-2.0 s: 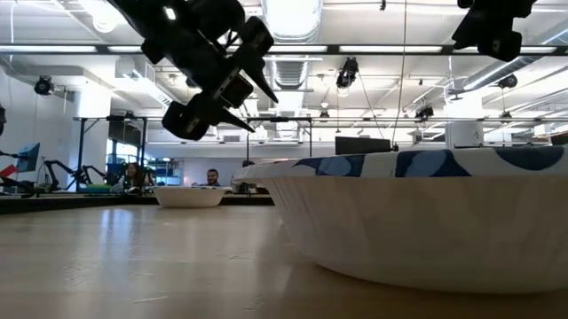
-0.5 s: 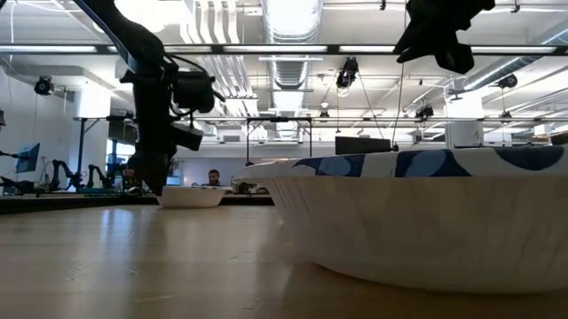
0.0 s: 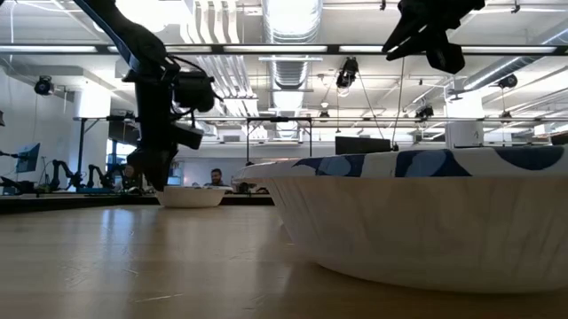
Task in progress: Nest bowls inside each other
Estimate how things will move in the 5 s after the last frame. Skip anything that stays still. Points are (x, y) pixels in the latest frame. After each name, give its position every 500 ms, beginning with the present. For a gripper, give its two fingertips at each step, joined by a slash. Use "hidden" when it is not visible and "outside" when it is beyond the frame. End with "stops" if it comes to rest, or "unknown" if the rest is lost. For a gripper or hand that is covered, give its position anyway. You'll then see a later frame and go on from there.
white paper bowl with blue-patterned rim: (190, 196) (181, 183) (223, 112) (280, 56) (340, 87) (367, 114) (354, 136) (351, 154) (344, 183) hidden hidden
robot's left gripper: (165, 181)/(163, 184) (164, 167)/(164, 167) (193, 96)/(193, 96) (222, 31)/(222, 31) (280, 88)/(280, 88) (300, 98)/(300, 98) (285, 116)/(285, 116) (281, 132)/(281, 132) (278, 136)/(270, 145) (281, 123)/(269, 139) (223, 135)/(218, 128)
robot's right gripper: (384, 53)/(387, 59) (381, 50)/(384, 56) (381, 49)/(383, 55) (385, 49)/(388, 55) (424, 29)/(426, 35) (453, 28)/(454, 35) (458, 32)/(459, 39) (459, 31)/(460, 37) (459, 31)/(460, 37) (459, 31)/(460, 37) (464, 34)/(465, 41)

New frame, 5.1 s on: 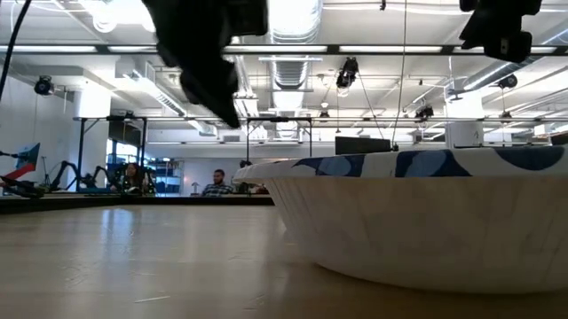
white paper bowl with blue-patterned rim: hidden hidden hidden hidden hidden hidden hidden (283, 197) (270, 197) (259, 196) (265, 182)
robot's left gripper: (240, 123)/(237, 111) (263, 129)/(263, 128) (280, 147)/(280, 147) (279, 147)/(279, 147) (239, 81)/(239, 81) (193, 69)/(193, 69) (192, 77)/(192, 77) (194, 75)/(194, 75) (196, 71)/(196, 71) stops
robot's right gripper: (462, 41)/(463, 48) (433, 41)/(434, 48) (439, 34)/(441, 42) (437, 34)/(438, 41) (361, 77)/(362, 87) (343, 159)/(356, 175) (321, 172)/(331, 188) (323, 183)/(332, 196) (303, 178)/(311, 190) (293, 185)/(298, 191) (291, 182)/(292, 184)

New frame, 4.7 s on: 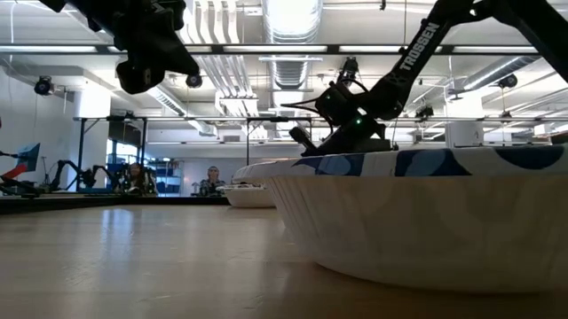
white paper bowl with blue-patterned rim: (257, 196) (271, 173) (293, 141) (338, 82) (353, 117) (351, 149) (335, 172) (326, 184) (324, 188) stops
robot's left gripper: (196, 68)/(196, 68) (196, 68)/(196, 68) (193, 76)/(193, 76) (194, 75)/(194, 75) (202, 66)/(202, 65) (203, 65)/(203, 65) (205, 62)/(205, 62) (204, 63)/(204, 63) (204, 63)/(204, 63) stops
robot's right gripper: (292, 184)/(295, 187) (290, 168)/(291, 170) (313, 120)/(314, 122) (381, 64)/(382, 66) (420, 99)/(421, 102) (399, 120)/(400, 122) (388, 151)/(390, 154) (383, 131)/(394, 149) (387, 108)/(393, 122) (354, 116)/(355, 124) (314, 159)/(314, 160)

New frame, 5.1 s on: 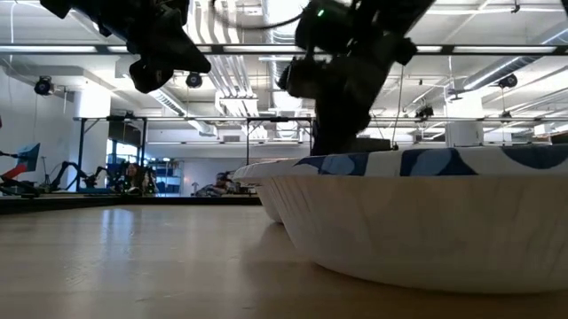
white paper bowl with blue-patterned rim: (321, 197) (327, 198) (329, 198) stops
robot's left gripper: (208, 66)/(208, 65) (207, 66)/(207, 66) (207, 67)/(207, 67) (204, 70)/(204, 70) (204, 75)/(204, 75) stops
robot's right gripper: (310, 167)/(310, 168) (325, 215)/(324, 215) (322, 196)/(322, 196) (415, 90)/(414, 92) outside outside outside outside outside outside outside

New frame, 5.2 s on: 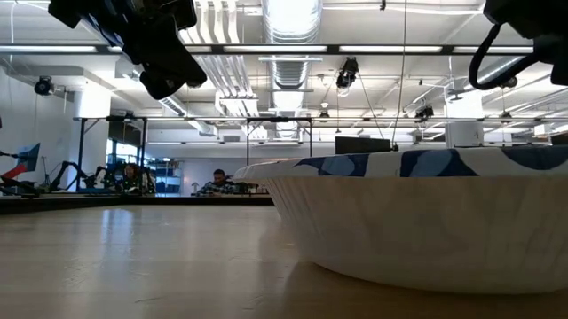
white paper bowl with blue-patterned rim: (333, 194) (333, 194) (333, 194) (319, 193) (321, 195) (321, 195) (321, 195) (321, 195) (321, 195) (321, 195) hidden
white paper bowl with blue-patterned rim: (333, 198) (333, 198) (333, 198) (319, 198) (321, 199) (321, 199) (321, 199) (321, 199) (321, 199) (321, 199) hidden
white paper bowl with blue-patterned rim: hidden (501, 27) (351, 159) (323, 178) (321, 186) hidden hidden hidden hidden hidden hidden
white paper bowl with blue-patterned rim: (439, 218) (439, 218) (439, 218) (439, 218) (439, 218) (439, 218) (439, 218) (439, 218) (439, 218) (425, 217) (387, 210)
robot's left gripper: (204, 76)/(204, 76) (206, 71)/(206, 71) (218, 49)/(218, 49) (221, 45)/(221, 45) (221, 45)/(221, 45) (221, 45)/(221, 45) (220, 39)/(220, 38) (224, 58)/(224, 58) (262, 123)/(262, 123) (251, 165)/(251, 165) (237, 176)/(237, 176)
robot's right gripper: outside (537, 34)/(537, 35) (388, 130)/(388, 130) (357, 162)/(357, 163) (364, 166)/(364, 167) (358, 157)/(367, 171) (371, 136)/(381, 157) (474, 116)/(485, 144) (534, 159)/(559, 195) (537, 178)/(562, 223) (506, 126)/(526, 180)

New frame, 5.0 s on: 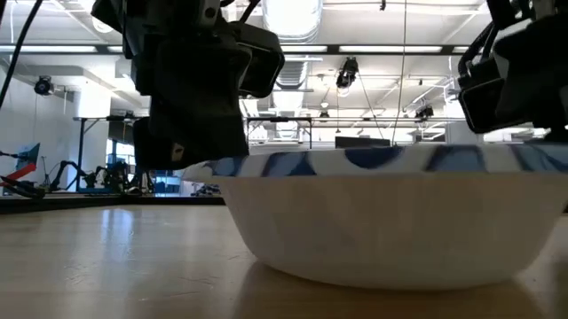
white paper bowl with blue-patterned rim: (390, 214) (337, 149) (337, 146) (341, 147) (327, 142) (218, 106) (244, 128) (246, 110) (271, 57) (297, 61) (317, 151)
robot's left gripper: (240, 173)/(240, 173) (219, 199)/(219, 199) (223, 197)/(223, 197) (228, 199)/(228, 199) (238, 194)/(238, 194) (262, 230)/(262, 230) (268, 233)/(268, 233) (275, 232)/(275, 232) (297, 159)/(297, 159) outside (175, 18)/(175, 18)
robot's right gripper: (508, 132)/(529, 186) (476, 120)/(496, 172) (425, 106)/(444, 154) (432, 108)/(447, 149) (436, 118)/(447, 148) (420, 99)/(438, 145) (419, 124)/(444, 175) (396, 146)/(417, 193) (392, 145)/(393, 149) (350, 111)/(351, 113) (363, 139)/(364, 140)

